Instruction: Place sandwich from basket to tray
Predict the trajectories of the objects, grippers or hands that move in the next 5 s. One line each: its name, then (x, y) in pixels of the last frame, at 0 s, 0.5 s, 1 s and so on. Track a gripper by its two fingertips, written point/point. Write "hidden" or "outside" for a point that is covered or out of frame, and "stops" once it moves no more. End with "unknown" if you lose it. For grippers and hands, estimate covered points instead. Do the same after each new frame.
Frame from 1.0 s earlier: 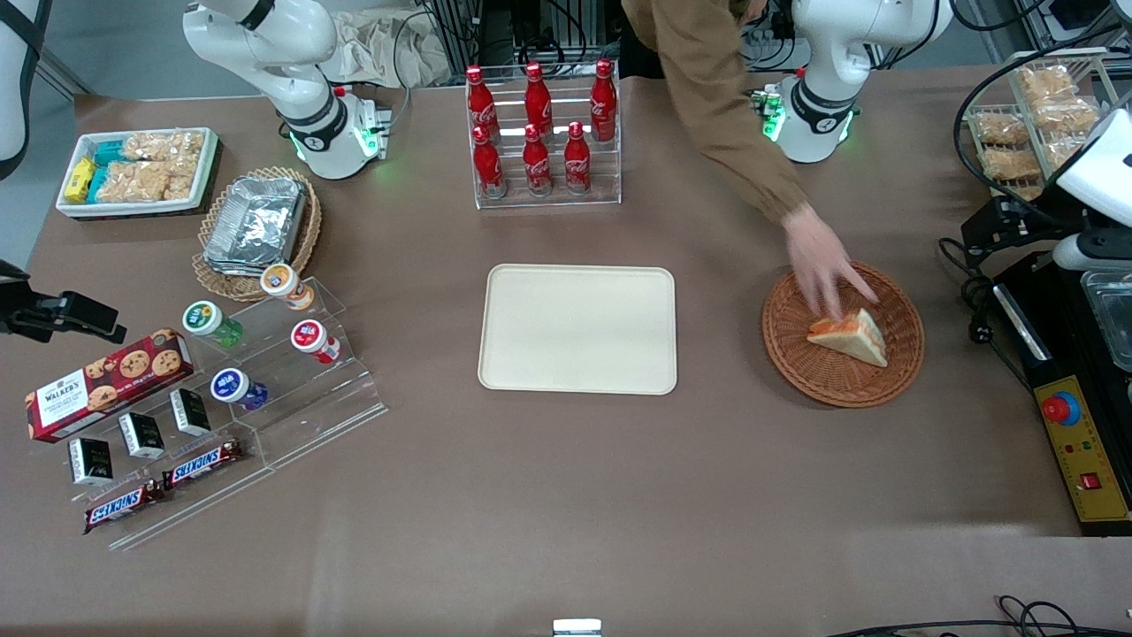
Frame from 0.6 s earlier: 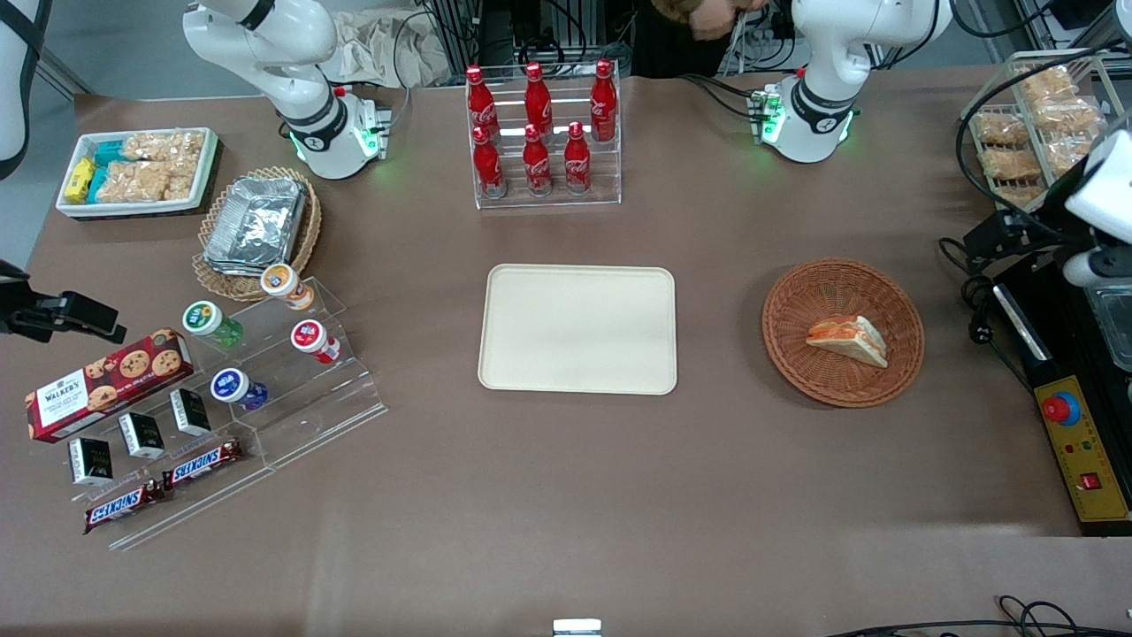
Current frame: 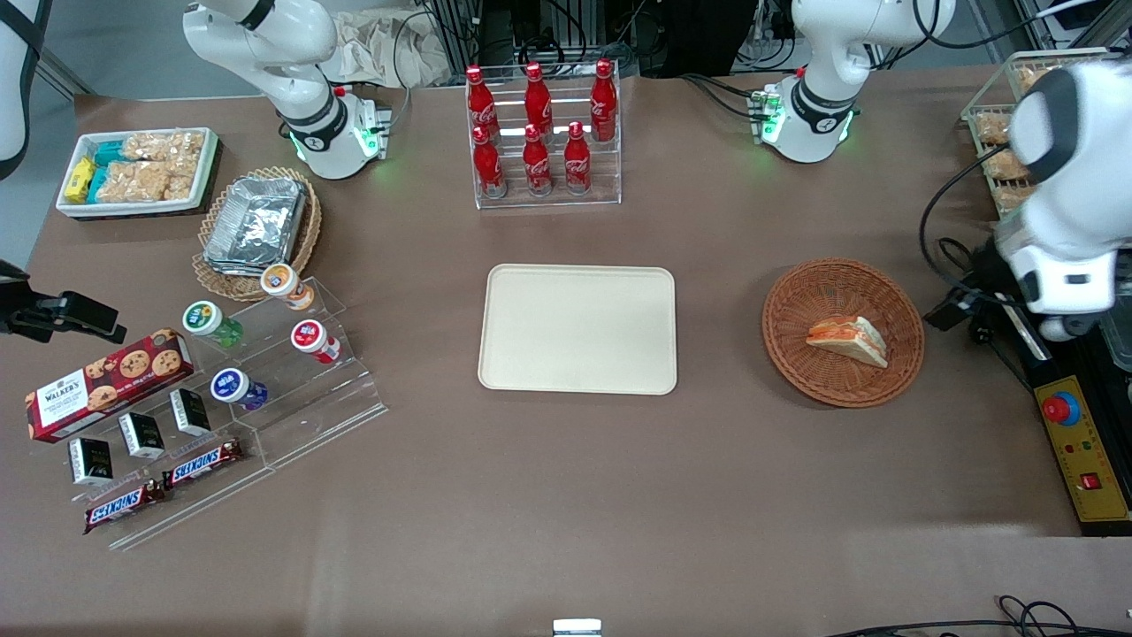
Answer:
triangular sandwich: (851, 338) (851, 338) (849, 338) (850, 336) (840, 334) (787, 327) (733, 319) (680, 318) (649, 334) stops
gripper: (932, 323)/(967, 282) (890, 344)/(903, 300) (864, 362)/(873, 319) (855, 348)/(862, 315) (857, 338)/(861, 322) (817, 303)/(825, 294) (726, 262)/(738, 257) (669, 288)/(681, 287) (644, 316)/(654, 316) (630, 325)/(657, 326) (618, 328)/(664, 329)

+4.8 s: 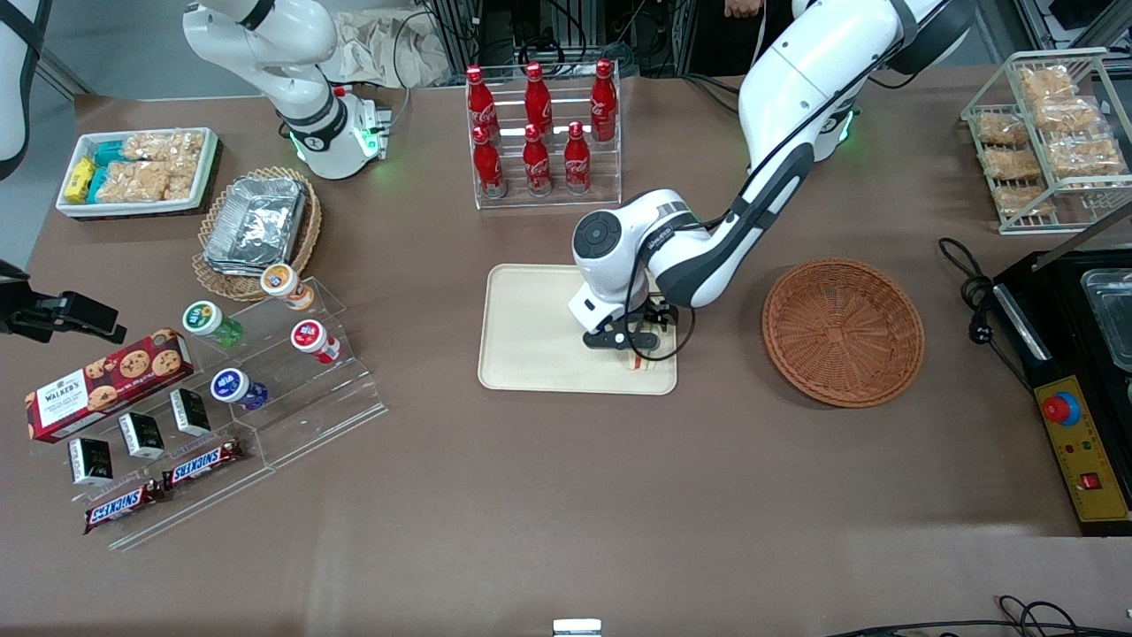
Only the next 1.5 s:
gripper: (620, 326)/(664, 327) (614, 329)/(664, 324) (686, 300)/(748, 279) (892, 214)/(970, 210)

